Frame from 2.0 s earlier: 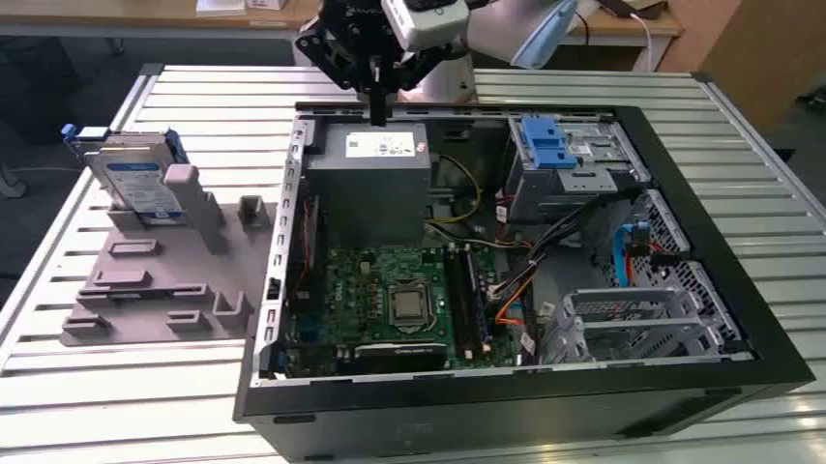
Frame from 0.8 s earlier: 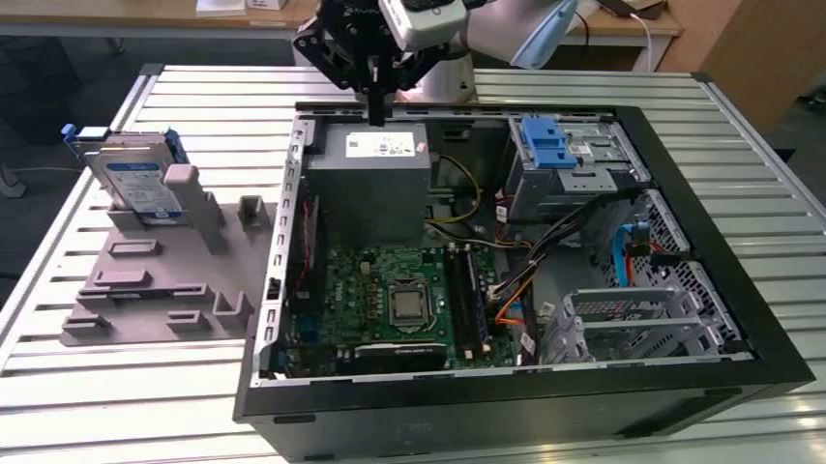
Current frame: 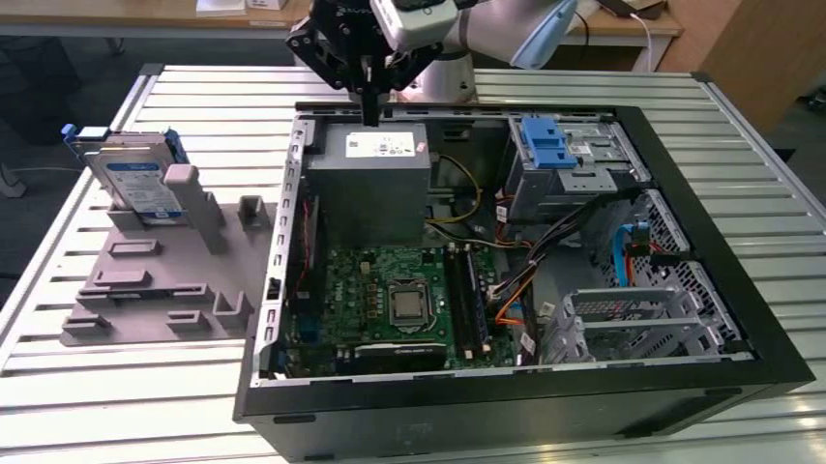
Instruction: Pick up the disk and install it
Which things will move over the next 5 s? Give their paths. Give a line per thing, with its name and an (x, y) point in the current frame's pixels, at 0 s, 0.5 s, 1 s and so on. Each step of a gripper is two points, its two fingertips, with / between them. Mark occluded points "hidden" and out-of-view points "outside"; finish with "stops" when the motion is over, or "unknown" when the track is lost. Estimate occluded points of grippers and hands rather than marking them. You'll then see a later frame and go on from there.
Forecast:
robot gripper: (368, 125)/(374, 125) (366, 125)/(372, 125) (363, 125)/(369, 125) (359, 126)/(365, 126) (355, 126)/(362, 126) (352, 125)/(359, 125) (348, 125)/(354, 125) (342, 124)/(348, 124) (335, 122)/(341, 122) (332, 122)/(338, 122) (328, 122)/(335, 122)

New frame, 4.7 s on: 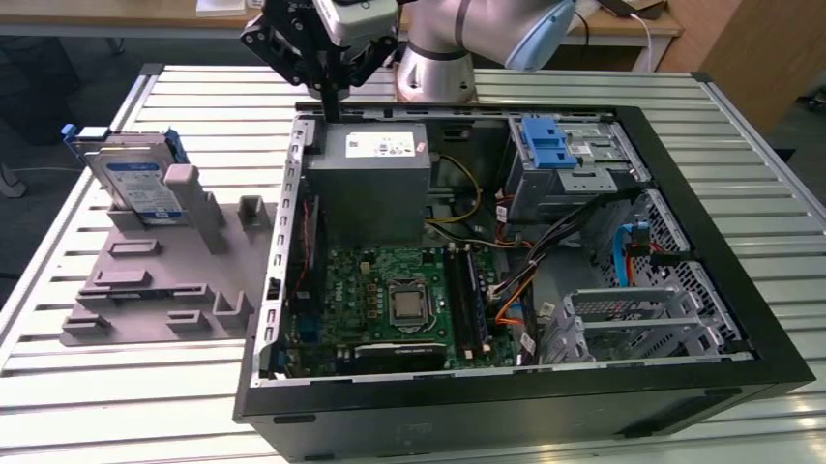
robot gripper: (330, 122)/(337, 122) (327, 122)/(333, 122) (323, 122)/(330, 122) (319, 121)/(326, 121) (313, 116)/(319, 116) (305, 111)/(312, 111) (298, 110)/(305, 110) (289, 108)/(296, 108) (282, 107)/(289, 107) (278, 106)/(284, 106) (273, 106)/(279, 106)

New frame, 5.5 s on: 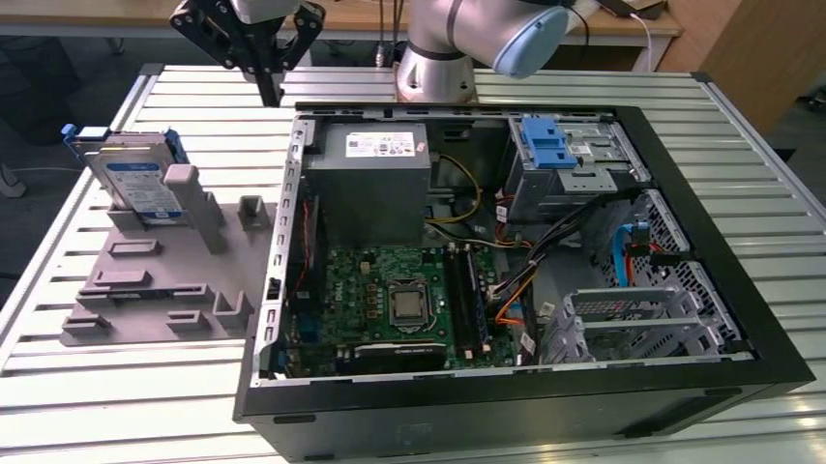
robot gripper: (268, 106)/(275, 106) (263, 106)/(270, 106) (258, 106)/(265, 106) (253, 106)/(259, 106) (248, 106)/(254, 106) (242, 106)/(249, 106) (237, 106)/(243, 106) (230, 106)/(237, 106) (224, 106)/(230, 106) (220, 106)/(226, 106) (216, 106)/(223, 106)

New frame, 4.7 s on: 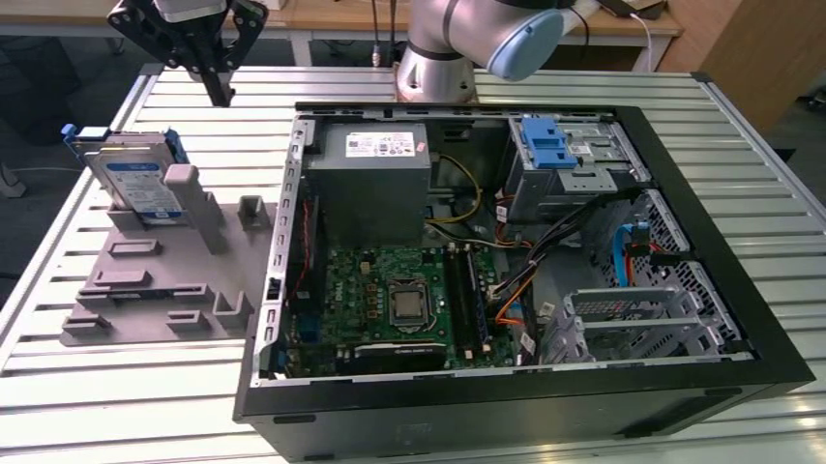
robot gripper: (218, 106)/(225, 106) (215, 106)/(222, 106) (212, 106)/(219, 106) (210, 106)/(216, 106) (207, 105)/(213, 105) (201, 103)/(208, 103) (200, 103)/(206, 103) (199, 103)/(206, 103) (195, 102)/(201, 102) (191, 101)/(197, 101) (186, 100)/(193, 100)

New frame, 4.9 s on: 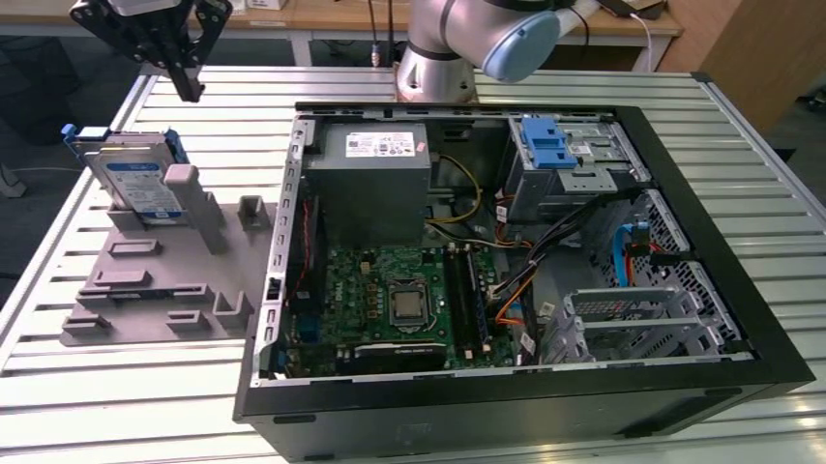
robot gripper: (187, 101)/(194, 101) (184, 100)/(190, 100) (180, 100)/(187, 100) (177, 100)/(183, 100) (173, 99)/(179, 99) (171, 99)/(177, 99) (169, 99)/(176, 99) (168, 99)/(174, 99) stops

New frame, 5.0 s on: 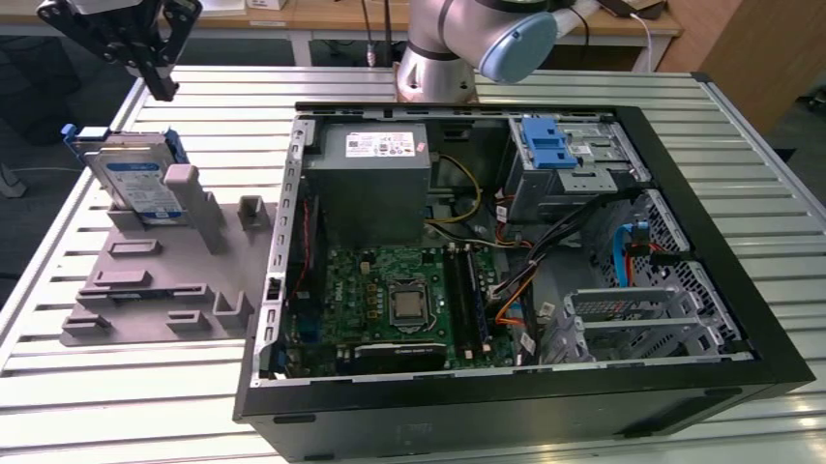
robot gripper: (161, 99)/(168, 99) (159, 99)/(165, 99) (156, 99)/(163, 99) (153, 100)/(159, 100) (150, 100)/(156, 100) (147, 101)/(153, 101) (144, 101)/(150, 101) (141, 101)/(148, 101) (138, 101)/(145, 101) stops

